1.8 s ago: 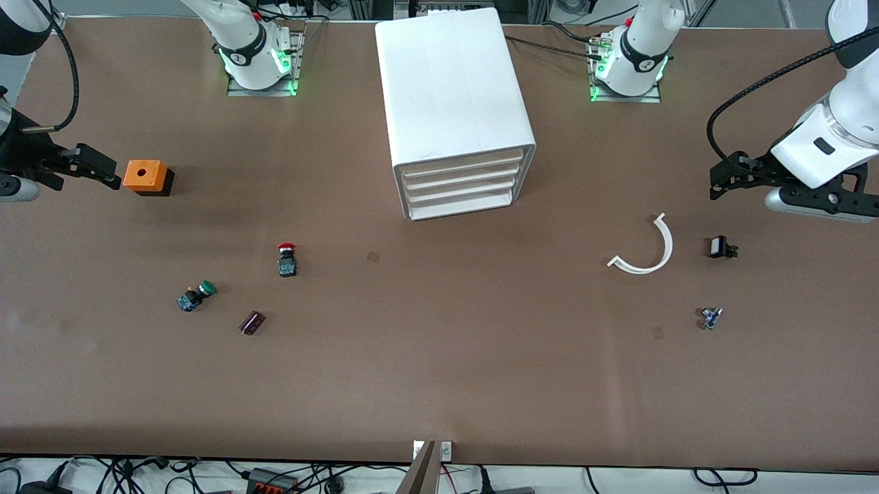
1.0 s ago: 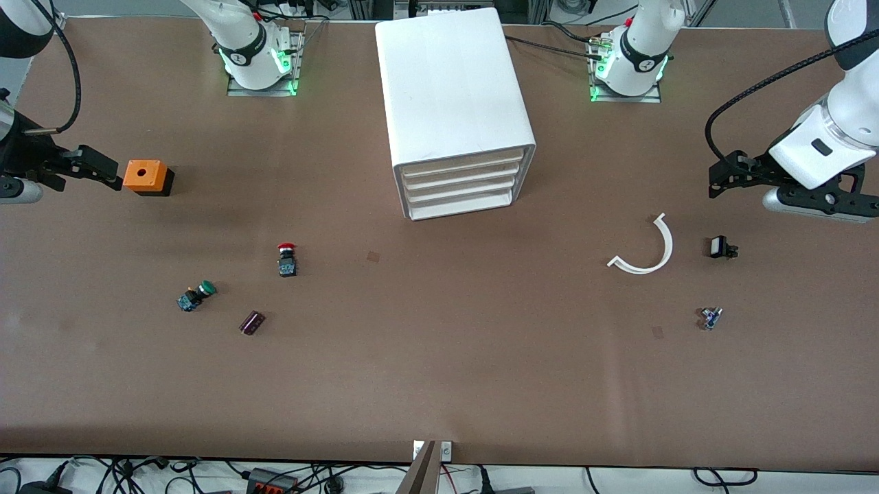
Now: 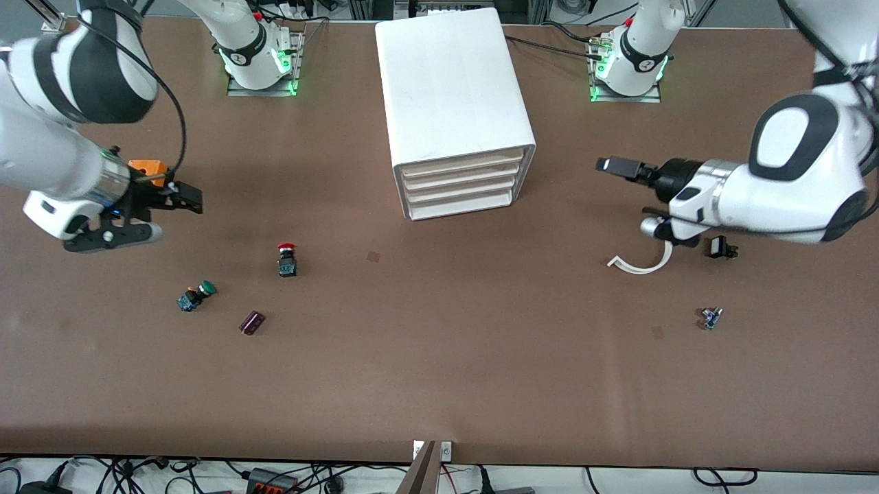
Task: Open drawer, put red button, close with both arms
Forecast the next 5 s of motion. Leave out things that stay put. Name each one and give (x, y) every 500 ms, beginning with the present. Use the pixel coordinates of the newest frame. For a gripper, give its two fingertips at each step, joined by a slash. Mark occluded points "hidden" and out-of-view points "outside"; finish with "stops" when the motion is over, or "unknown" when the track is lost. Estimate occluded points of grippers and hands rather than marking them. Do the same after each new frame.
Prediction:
red push button: (287, 259) (287, 259) (287, 259) (287, 259) (287, 259) (286, 262) (282, 272) (282, 275) (354, 238) (434, 203) (450, 204)
white drawer: (457, 129) (457, 129) (457, 129) (457, 129) (459, 137) (461, 148) (464, 171) (467, 191) stops
robot's left gripper: (597, 164)/(626, 174) (535, 198)/(551, 212) (496, 191)/(505, 208) (486, 175)/(490, 188) (479, 172)/(480, 176) (484, 197)/(485, 200) (492, 227)/(493, 235) (530, 236)/(544, 254) (604, 247)/(642, 261) (671, 269)/(720, 282) (693, 245)/(746, 256)
robot's right gripper: (152, 218)/(199, 210) (214, 249)/(254, 240) (249, 261)/(286, 251) (256, 266)/(291, 257) (261, 264)/(295, 255) (268, 262)/(295, 255) (276, 264)/(290, 260) (272, 276)/(289, 271) (343, 247)/(361, 238) (422, 223)/(439, 214) (446, 219)/(462, 210)

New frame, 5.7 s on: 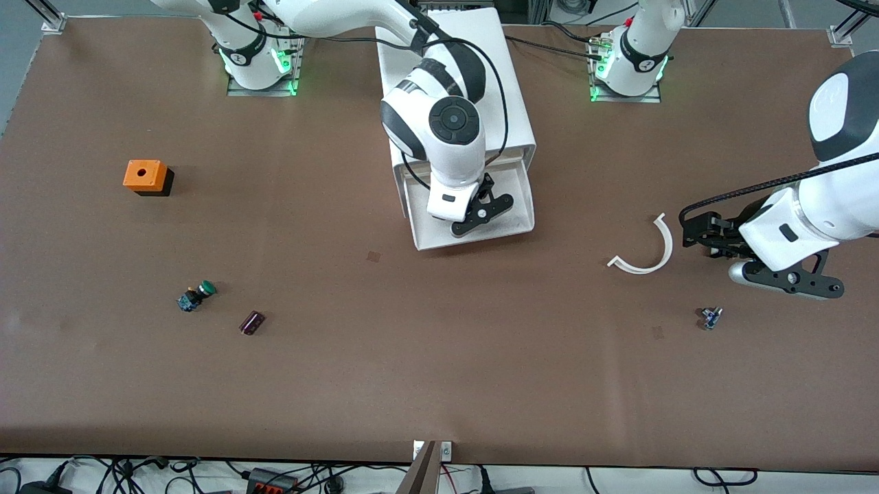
red push button: (470, 204) (463, 215) (463, 215) (463, 215) (463, 215) (462, 213) (459, 198) (455, 174) (453, 162) stops
white drawer: (467, 191) (467, 191) (467, 191) (467, 191) (467, 191) (466, 188) (463, 172) (458, 141) (456, 125) stops
robot's left gripper: (686, 241)/(737, 251) (686, 241)/(737, 251) (685, 241)/(736, 250) (617, 269)/(663, 271) (524, 275)/(565, 276) (474, 254)/(513, 254) (465, 224)/(503, 223) (463, 185)/(500, 184) (465, 190)/(503, 189) (536, 247)/(581, 241) (668, 248)/(719, 247)
robot's right gripper: (453, 216)/(468, 208) (449, 219)/(468, 210) (427, 234)/(466, 219) (338, 268)/(383, 261) (236, 273)/(283, 271) (164, 263)/(214, 264) (73, 238)/(123, 243) (53, 209)/(107, 211) (70, 205)/(122, 206) (76, 185)/(128, 186) (73, 186)/(126, 187)

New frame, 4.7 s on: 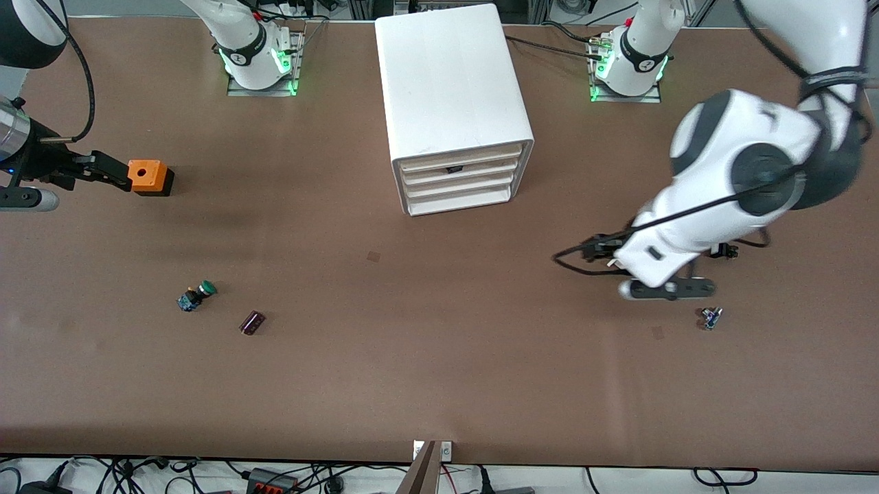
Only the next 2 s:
robot's left gripper: (591, 257)/(639, 255) (702, 224)/(755, 224) (713, 199)/(766, 202) (710, 180)/(762, 183) (709, 179)/(760, 181)

